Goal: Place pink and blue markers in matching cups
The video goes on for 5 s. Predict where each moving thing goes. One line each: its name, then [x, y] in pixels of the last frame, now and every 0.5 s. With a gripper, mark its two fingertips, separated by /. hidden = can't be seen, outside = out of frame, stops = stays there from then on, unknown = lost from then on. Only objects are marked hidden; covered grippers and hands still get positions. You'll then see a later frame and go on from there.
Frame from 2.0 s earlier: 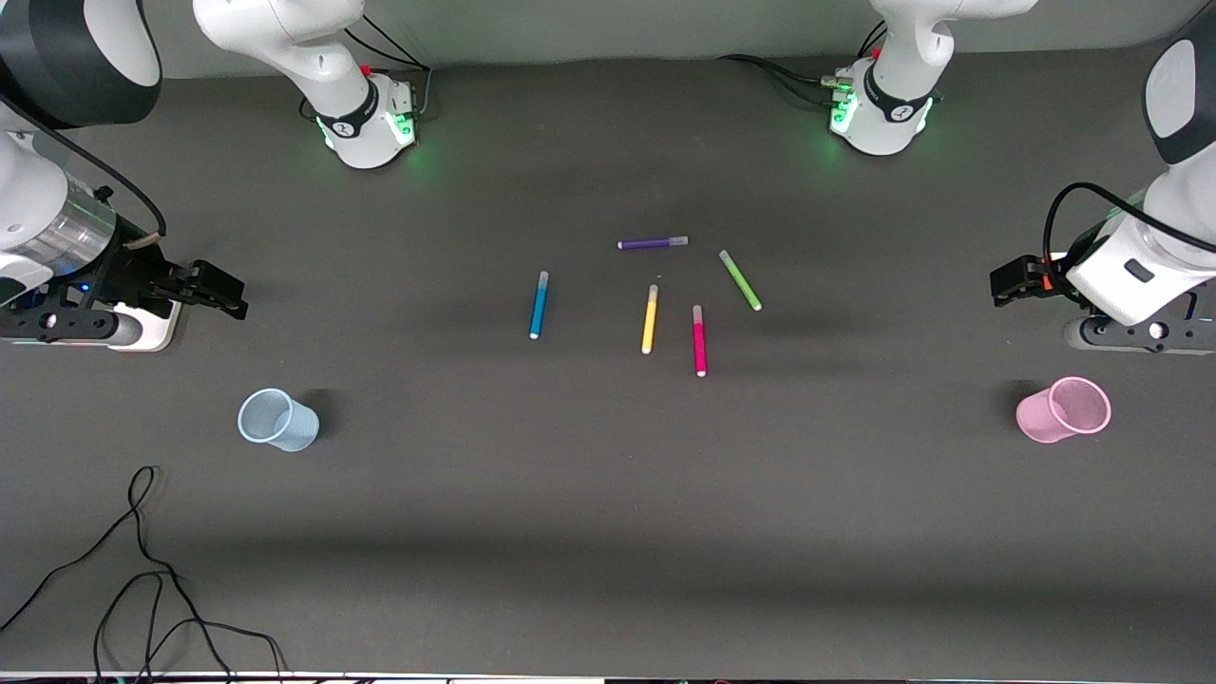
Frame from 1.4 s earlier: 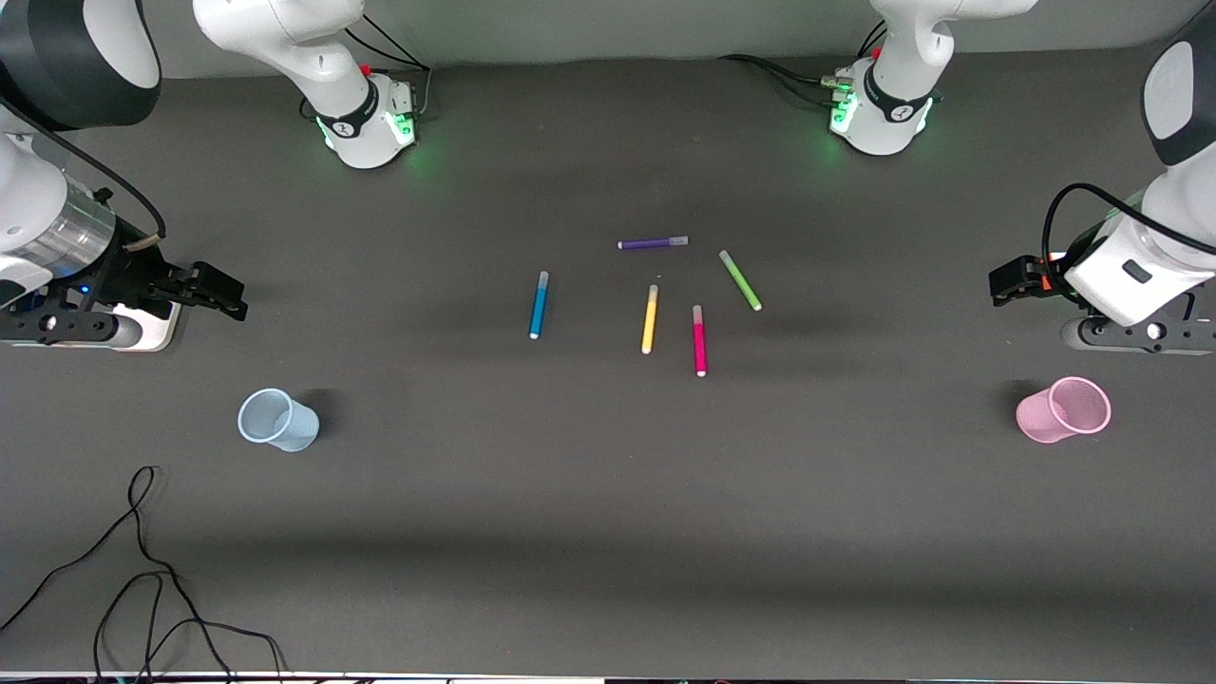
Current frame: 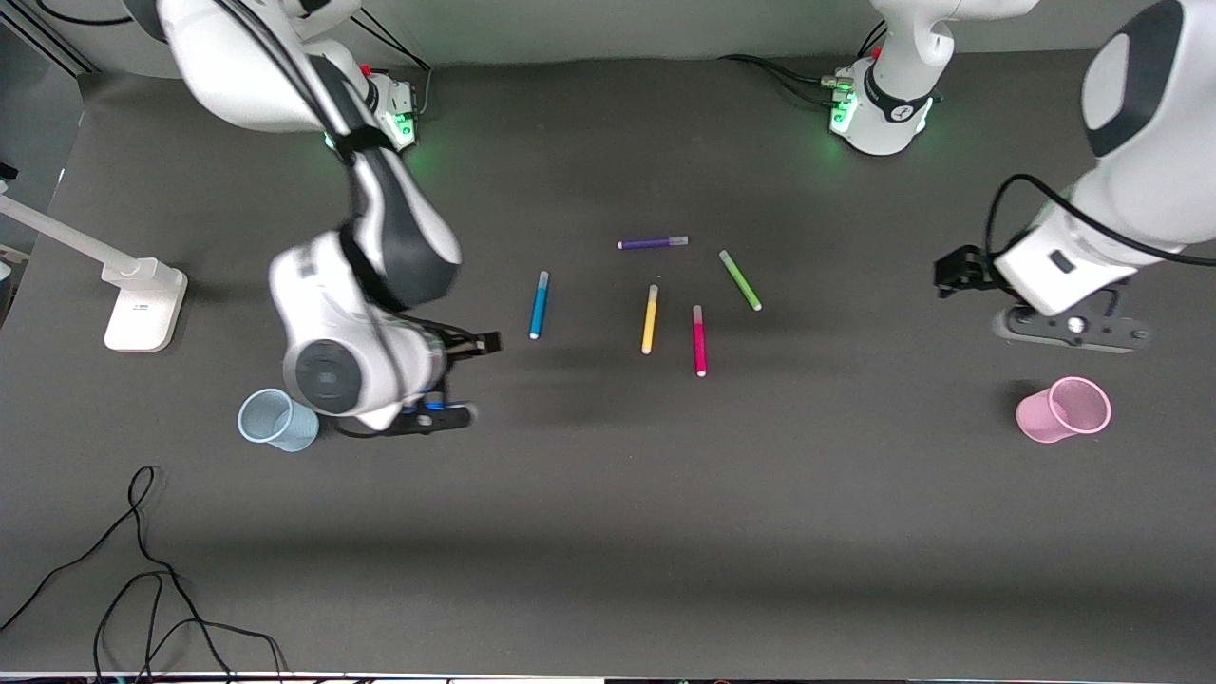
blue marker: [540, 304] [540, 304] [540, 304] [540, 304] [540, 304] [540, 304] [523, 333] [399, 384] [273, 428] [219, 443] [238, 429]
robot's left gripper: [944, 291]/[1019, 300] [838, 294]/[909, 300] [728, 335]/[790, 338] [696, 363]/[749, 365] [689, 348]/[739, 350] [687, 340]/[732, 339] [684, 343]/[721, 342] [689, 344]/[708, 344] [697, 348]/[706, 348] [775, 344]/[786, 344] [939, 328]/[953, 330]
robot's right gripper: [431, 348]/[487, 340] [477, 347]/[528, 347] [493, 338]/[542, 337] [508, 330]/[555, 330] [514, 320]/[554, 321] [532, 316]/[541, 316] [510, 340]/[519, 341] [394, 393]/[404, 396] [252, 450]/[261, 455] [196, 441]/[204, 446] [226, 429]/[234, 433]

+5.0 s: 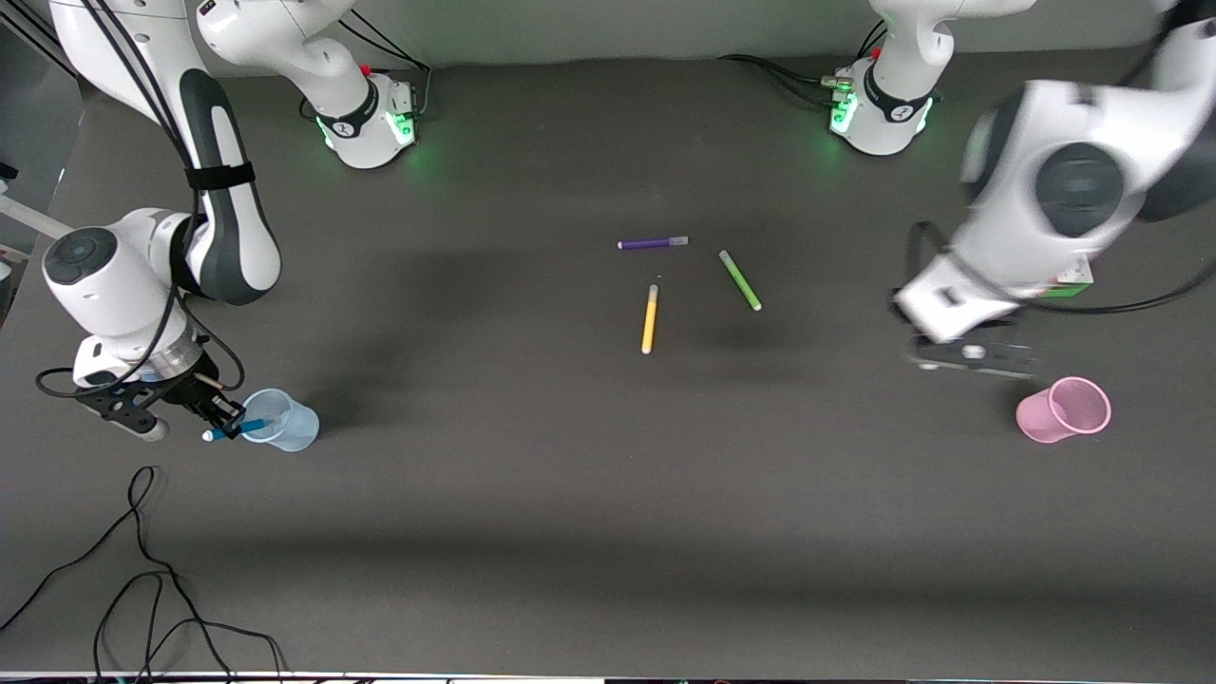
blue marker: [237, 429] [245, 425] [256, 421] stops
pink marker: hidden [1046, 358] [1080, 375] [1078, 394] [1064, 401] [1060, 409] stops
robot's left gripper: [928, 327]/[942, 329] [1104, 344]/[1118, 350] [1082, 369]/[1092, 378] [1058, 395]/[1067, 404] [1058, 401]/[1067, 410] [1051, 398]/[1073, 425] [1081, 399]/[1127, 451] [1094, 362]/[1153, 414] [1047, 308]/[1116, 335] [992, 273]/[1067, 284] [988, 273]/[1064, 283]
robot's right gripper: [226, 429]/[234, 434] [230, 426]/[243, 432] [213, 417]/[255, 437] [207, 406]/[255, 425] [163, 368]/[222, 383] [130, 347]/[190, 359] [125, 344]/[184, 355] [141, 332]/[201, 340] [158, 314]/[220, 318] [146, 308]/[208, 313] [148, 310]/[210, 315]

